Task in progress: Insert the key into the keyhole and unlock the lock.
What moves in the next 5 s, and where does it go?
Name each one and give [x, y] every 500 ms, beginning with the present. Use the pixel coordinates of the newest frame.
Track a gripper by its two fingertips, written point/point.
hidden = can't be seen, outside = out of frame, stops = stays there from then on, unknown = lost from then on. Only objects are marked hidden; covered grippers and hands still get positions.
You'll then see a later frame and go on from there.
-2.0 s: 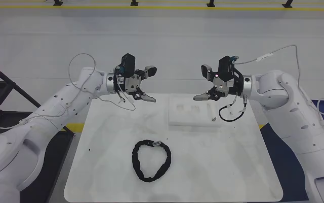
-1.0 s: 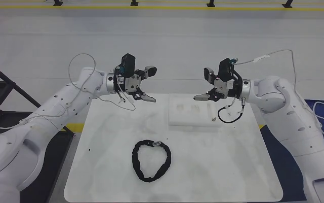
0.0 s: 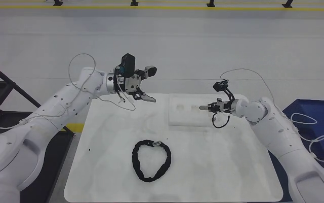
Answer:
small metal key: [214, 119] [214, 119] [214, 119] hidden hidden hidden hidden [207, 111] [207, 107] [212, 99] [214, 94]
robot's right gripper: [200, 108]/[216, 103] [201, 114]/[220, 114] [200, 115]/[220, 117] [199, 117]/[221, 120] [201, 118]/[218, 120] [206, 120]/[215, 122] [212, 120]/[213, 120] [211, 114]/[212, 115] [206, 109]/[206, 109] [213, 98]/[213, 98] [214, 95]/[215, 96]

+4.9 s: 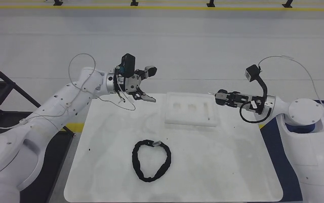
small metal key: [214, 94] [214, 94] [214, 94] [214, 94] [214, 94] [214, 94] [214, 94] [214, 94] [212, 109] [219, 123] [218, 124]
black chain lock: [151, 160] [151, 160] [151, 160] [151, 160] [151, 160] [151, 160] [152, 161] [158, 156] [174, 149] [186, 139] [187, 142]
robot's left gripper: [157, 69]/[156, 102] [152, 99]/[151, 128] [155, 120]/[150, 148] [155, 120]/[150, 149] [157, 127]/[152, 154] [158, 130]/[154, 156] [159, 143]/[158, 145] [169, 138]/[168, 139] [182, 136]/[182, 138] [191, 135]/[191, 136] [192, 134]/[192, 135]
robot's right gripper: [214, 95]/[215, 96] [214, 95]/[215, 96] [214, 95]/[215, 96] [214, 95]/[215, 96] [214, 95]/[215, 96] [214, 95]/[215, 96] [214, 95]/[215, 96] [214, 95]/[215, 96] [212, 110]/[212, 110] [220, 124]/[220, 124] [219, 124]/[219, 125]

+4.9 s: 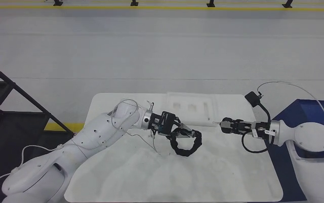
small metal key: [219, 123] [215, 130] [211, 138] [210, 136] [212, 136] [211, 136] [210, 136] [210, 136] [210, 137] [209, 140] [205, 139]
black chain lock: [186, 142] [191, 141] [196, 140] [196, 142] [196, 142] [196, 143] [196, 143] [195, 143] [195, 144] [194, 145] [193, 145]
robot's left gripper: [192, 133]/[192, 135] [194, 133]/[194, 134] [202, 133]/[202, 135] [205, 133]/[205, 135] [205, 134]/[205, 135] [206, 134]/[206, 136] [204, 135]/[204, 137] [204, 135]/[204, 137] [205, 137]/[205, 138] [199, 140]/[198, 141] [199, 139]/[199, 140]
robot's right gripper: [219, 124]/[220, 124] [217, 133]/[218, 133] [211, 139]/[211, 138] [211, 137]/[211, 137] [212, 136]/[212, 136] [212, 134]/[213, 134] [210, 137]/[210, 137] [210, 137]/[210, 137] [209, 137]/[209, 137] [209, 141]/[210, 141] [205, 144]/[206, 144]

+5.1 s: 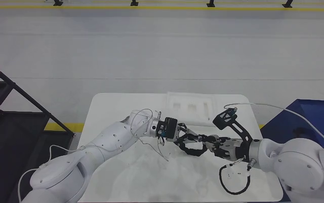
small metal key: [204, 139] [204, 139] [204, 139] [203, 140] [203, 140] [204, 140] [204, 140] [204, 140] [204, 138] [205, 133] [204, 131]
robot's left gripper: [199, 138]/[199, 139] [201, 139]/[200, 140] [199, 139]/[199, 140] [200, 141]/[199, 142] [200, 140]/[200, 142] [201, 142]/[201, 143] [201, 142]/[201, 143] [200, 140]/[200, 142] [197, 137]/[196, 138] [195, 131]/[194, 133] [196, 129]/[196, 130]
robot's right gripper: [205, 144]/[205, 144] [203, 141]/[204, 141] [203, 144]/[204, 144] [204, 146]/[204, 145] [204, 146]/[204, 145] [203, 145]/[204, 145] [203, 144]/[203, 144] [200, 141]/[202, 140] [197, 134]/[213, 123] [201, 150]/[222, 123] [195, 161]/[211, 130]

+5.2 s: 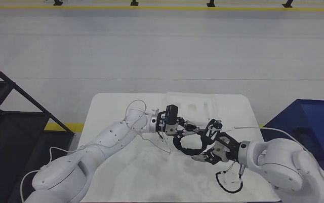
small metal key: [205, 130] [205, 131] [205, 130] hidden hidden [207, 136] [207, 135] [207, 135] [208, 136] [208, 137] [199, 134]
robot's left gripper: [197, 129]/[197, 131] [199, 131]/[199, 132] [198, 129]/[198, 130] [201, 130]/[201, 131] [202, 131]/[202, 132] [201, 134]/[201, 135] [201, 135]/[201, 136] [201, 134]/[200, 136] [202, 136]/[201, 137] [201, 136]/[201, 137] [196, 135]/[196, 136]
robot's right gripper: [192, 160]/[209, 130] [193, 155]/[212, 128] [193, 153]/[213, 123] [190, 155]/[209, 124] [193, 152]/[212, 122] [206, 154]/[214, 116] [205, 144]/[207, 126] [207, 138]/[208, 128] [206, 134]/[207, 133] [206, 138]/[206, 138] [200, 144]/[207, 133]

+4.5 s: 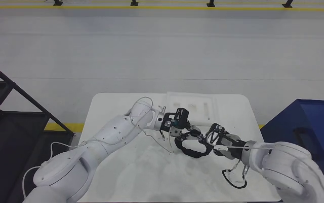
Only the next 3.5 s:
small metal key: [208, 137] [199, 134] [192, 135] [190, 139] [187, 143] stops
robot's left gripper: [201, 136]/[201, 137] [196, 135]/[196, 136] [182, 131]/[182, 132] [178, 121]/[175, 141] [174, 93]/[172, 124] [167, 64]/[167, 98] [163, 55]/[164, 90] [163, 55]/[164, 90]
robot's right gripper: [206, 138]/[206, 138] [200, 144]/[207, 133] [196, 144]/[213, 117] [187, 140]/[202, 115] [193, 125]/[203, 99] [204, 104]/[213, 78] [207, 97]/[216, 70] [207, 97]/[216, 70]

